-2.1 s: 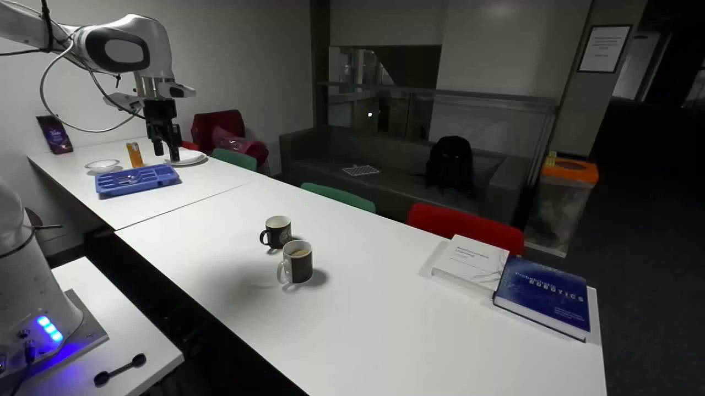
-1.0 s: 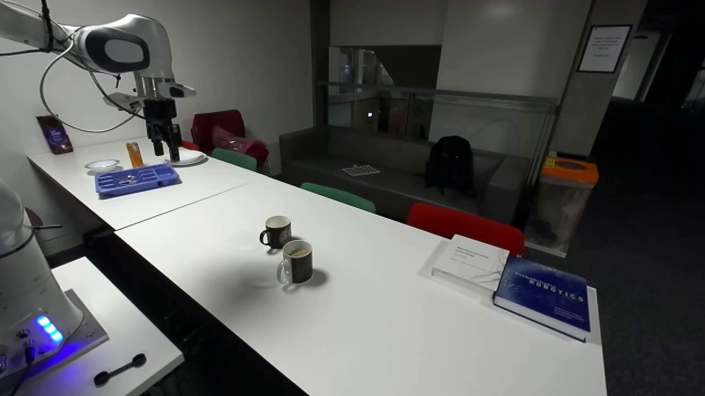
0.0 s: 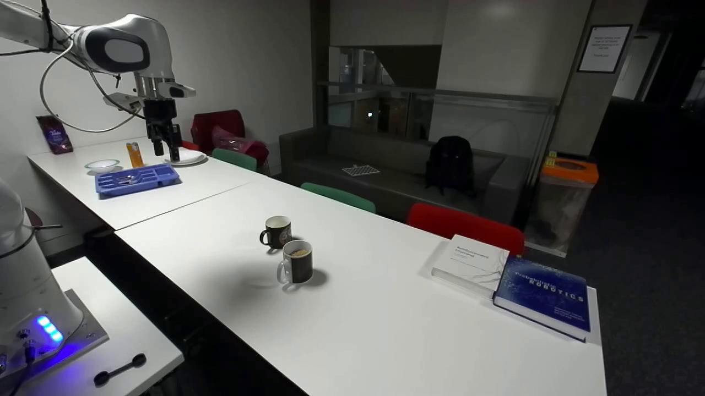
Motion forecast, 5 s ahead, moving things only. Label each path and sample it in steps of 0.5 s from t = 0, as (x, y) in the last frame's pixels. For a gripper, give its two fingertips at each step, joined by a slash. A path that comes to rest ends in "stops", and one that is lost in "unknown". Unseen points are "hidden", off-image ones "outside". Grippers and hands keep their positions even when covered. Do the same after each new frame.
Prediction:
gripper: (177, 162)/(162, 156) (177, 162)/(162, 156) (177, 162)/(162, 156) (178, 163)/(163, 157) (190, 193)/(177, 187) (212, 202)/(205, 197) (218, 229)/(215, 221) (221, 249)/(218, 237) (225, 246)/(221, 234) (236, 255)/(225, 244) (242, 264)/(226, 253)

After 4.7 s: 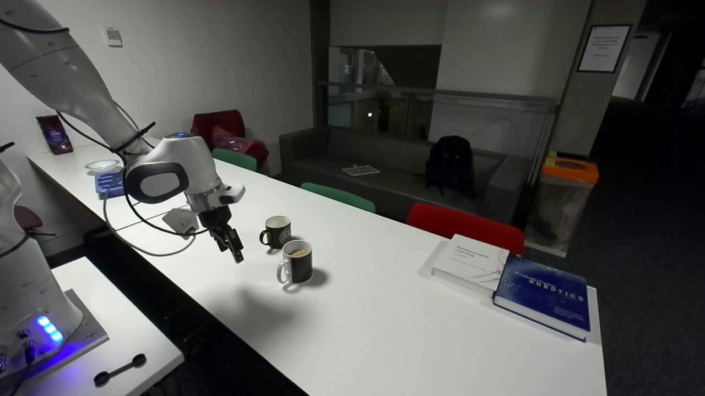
gripper: (241, 261)/(226, 251) (242, 263)/(226, 253) (258, 261)/(244, 251) (261, 269)/(245, 260) (275, 275)/(258, 265) (285, 272)/(267, 262) (288, 273)/(270, 263) (292, 274)/(273, 265) (292, 275)/(278, 268) (286, 275)/(284, 274) (286, 277)/(283, 275)

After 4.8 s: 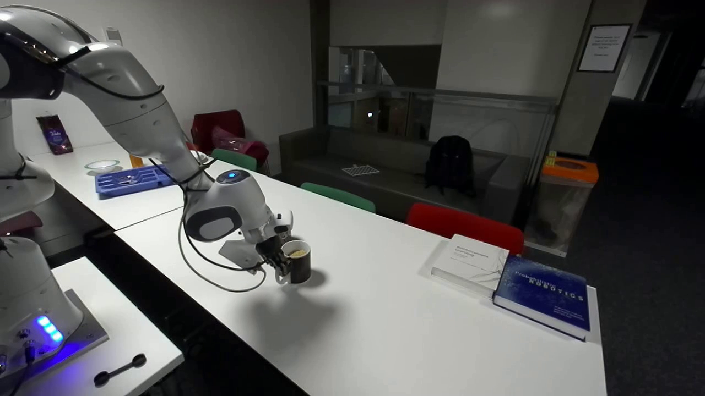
gripper: (286, 276)/(284, 275) (289, 279)/(280, 274) (296, 277)/(277, 267) (300, 273)/(280, 263) (298, 270)/(278, 261) (288, 273)/(267, 263) (286, 272)/(265, 262) (281, 274)/(270, 269) (280, 276)/(272, 273) (285, 278)/(266, 269) (286, 278)/(269, 270)

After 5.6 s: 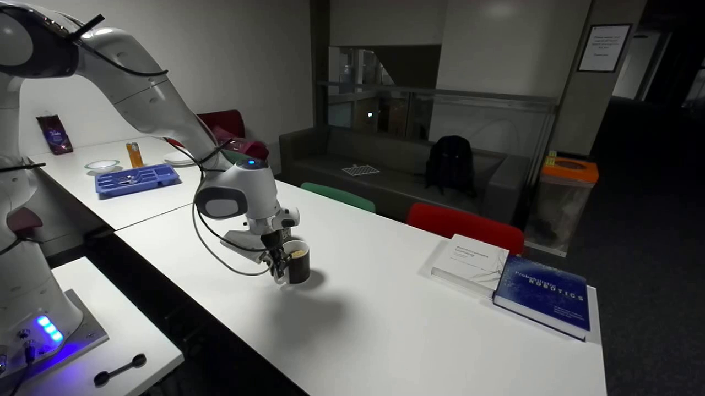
dark mug with white handle: (293, 263) (293, 263) (296, 261) (297, 257) (297, 253) (293, 239) (295, 223) (300, 218) stops
gripper: (281, 277)/(276, 275) (281, 277)/(276, 275) (283, 275)/(279, 273) (288, 270)/(283, 268) (282, 266)/(278, 263) (280, 250)/(275, 248) (285, 233)/(280, 232) (291, 227)/(286, 227) stops

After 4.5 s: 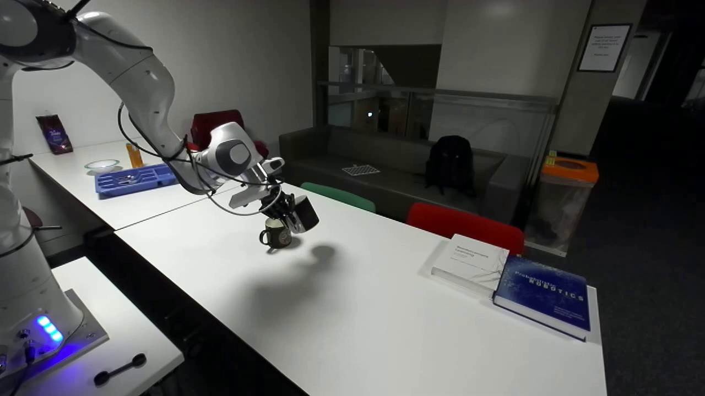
dark mug with white handle: (302, 215) (300, 220) (300, 221) (300, 221) (299, 224) (297, 232) (299, 228) (302, 217) (305, 203) stops
gripper: (295, 225)/(290, 226) (293, 229)/(288, 230) (292, 230)/(288, 232) (292, 230)/(288, 232) (292, 231)/(288, 233) (289, 243)/(285, 245) (294, 241)/(289, 242) (297, 226)/(293, 228) (301, 210)/(297, 214) stops

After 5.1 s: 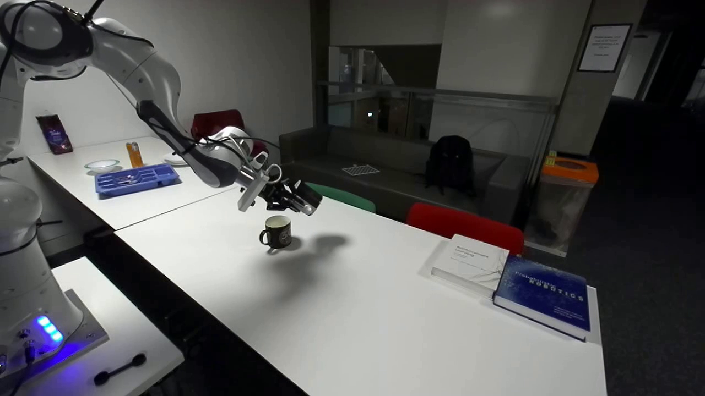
dark mug with white handle: (304, 198) (301, 201) (297, 202) (295, 201) (290, 199) stops
gripper: (302, 207)/(299, 211) (300, 209)/(297, 213) (296, 211)/(293, 215) (293, 210)/(290, 215) (288, 206)/(286, 210) stops

